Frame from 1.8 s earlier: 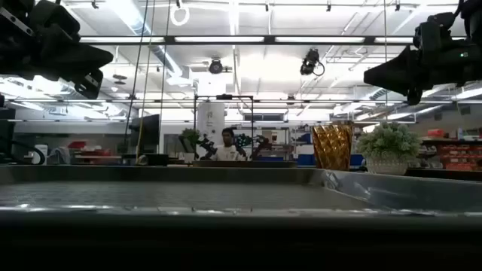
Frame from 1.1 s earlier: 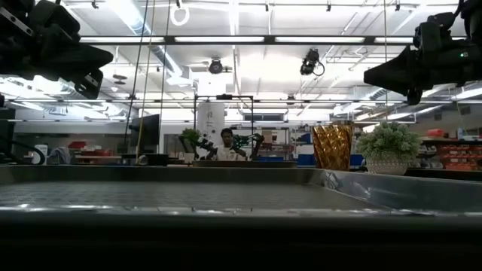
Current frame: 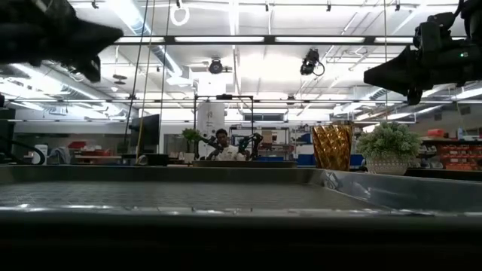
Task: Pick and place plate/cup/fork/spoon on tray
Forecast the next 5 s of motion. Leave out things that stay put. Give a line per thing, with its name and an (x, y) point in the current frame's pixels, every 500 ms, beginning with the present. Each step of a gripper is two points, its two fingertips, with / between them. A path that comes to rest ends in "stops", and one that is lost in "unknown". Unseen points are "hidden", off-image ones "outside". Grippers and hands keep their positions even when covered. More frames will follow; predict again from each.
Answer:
amber textured cup: (332, 149) (332, 149) (332, 149) (332, 149) (332, 149) (332, 149) (332, 149) (332, 149) (330, 149) (322, 145) (316, 126)
left gripper: (123, 34)/(122, 31) (156, 40)/(154, 37) (197, 50)/(195, 47) (255, 68)/(253, 65) (302, 90)/(299, 88) (327, 95)/(318, 97) (332, 106)/(324, 108) (333, 120)/(328, 121) (332, 132)/(329, 131) (330, 129)/(327, 127) (327, 103)/(323, 101)

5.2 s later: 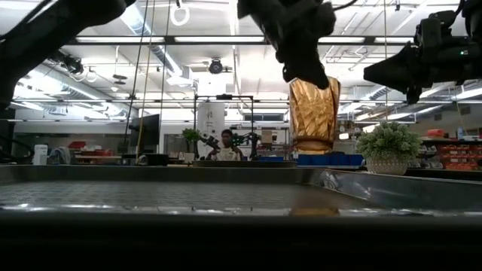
amber textured cup: (314, 115) (300, 110) (298, 121) (296, 131) (292, 139) stops
dark round plate: (245, 166) (245, 166) (245, 166) (245, 166) (245, 166) (245, 166) (245, 166) (244, 166) (243, 166) (237, 166) (223, 158)
left gripper: (325, 89)/(322, 87) (316, 78)/(313, 77) (319, 88)/(315, 86) (322, 97)/(317, 96) (311, 101)/(320, 98) (271, 108)/(276, 105) (233, 121)/(235, 118) (205, 141)/(210, 138) (190, 161)/(202, 157) (189, 166)/(196, 163) (186, 150)/(189, 148)

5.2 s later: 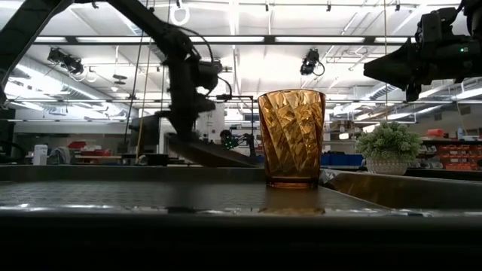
dark round plate: (216, 154) (159, 119) (124, 112) (133, 139) (166, 159) (180, 165) (185, 169) stops
left gripper: (183, 140)/(186, 139) (164, 115)/(167, 113) (167, 114)/(170, 112) (171, 128)/(175, 125) (176, 137)/(182, 135) (188, 127)/(195, 124) (190, 108)/(197, 104) (163, 89)/(168, 85) (149, 75)/(153, 71) (147, 67)/(150, 63) (145, 64)/(148, 59)
right gripper: (364, 65)/(364, 75) (364, 65)/(364, 75) (364, 65)/(364, 75) (364, 65)/(364, 75) (364, 65)/(364, 75) (364, 65)/(364, 75) (363, 60)/(363, 70) (364, 81)/(365, 90) (368, 133)/(376, 140) (376, 158)/(394, 162) (381, 175)/(406, 177)

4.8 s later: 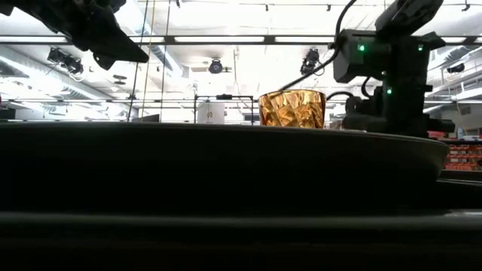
metal fork with wooden handle: hidden hidden hidden hidden (304, 91) (239, 54) (214, 20) (192, 4) (171, 3) stops
left gripper: (146, 62)/(149, 58) (143, 66)/(146, 62) (140, 71)/(143, 66) (142, 72)/(145, 67) (148, 66)/(151, 61) (155, 59)/(156, 50) (171, 55)/(171, 41) (178, 13)/(177, 8) (179, 2)/(177, 0) stops
right gripper: (380, 173)/(405, 175) (383, 178)/(407, 179) (390, 178)/(396, 178) (375, 157)/(380, 158) (304, 90)/(309, 92) (234, 50)/(238, 52) (207, 11)/(212, 14) outside outside outside outside

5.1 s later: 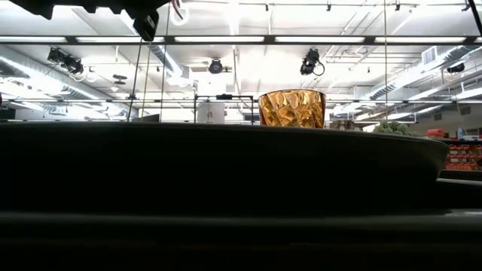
metal fork with wooden handle: (175, 5) (175, 6) (160, 23) (104, 60) (47, 98) (29, 54) (32, 48) (32, 29) (30, 16) (33, 19) (41, 39)
left gripper: (179, 0)/(177, 0) (179, 0)/(177, 0) (174, 17)/(171, 10) (93, 66)/(90, 60) (12, 115)/(9, 111) (2, 63)/(0, 59) (5, 59)/(2, 54) (15, 35)/(12, 30) (23, 19)/(20, 14) (21, 25)/(29, 18) (24, 49)/(42, 38)
right gripper: outside outside outside outside (237, 33)/(250, 42) (165, 6)/(174, 25) (110, 21)/(123, 37) (90, 8)/(98, 21) (86, 1)/(94, 11) (88, 4)/(93, 14) (97, 20)/(101, 30)

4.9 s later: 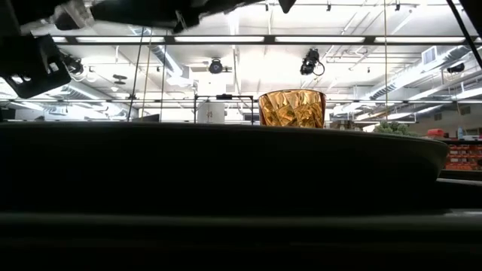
metal fork with wooden handle: (36, 25) (60, 95) (68, 111) (78, 112) (75, 101) (79, 102) (80, 95) hidden hidden hidden hidden
left gripper: (19, 35)/(36, 24) (47, 105)/(64, 94) (59, 124)/(81, 123) (59, 119)/(89, 118) (58, 116)/(87, 119) (75, 120)/(84, 117) (74, 116)/(81, 113) outside outside outside outside
right gripper: (90, 8)/(93, 18) (125, 69)/(132, 78) (134, 80)/(139, 88) (135, 82)/(141, 91) (131, 75)/(136, 85) (132, 70)/(139, 81) (151, 57)/(160, 75) (178, 65)/(185, 80) (189, 75)/(193, 88) (188, 70)/(191, 84) (186, 64)/(189, 80)

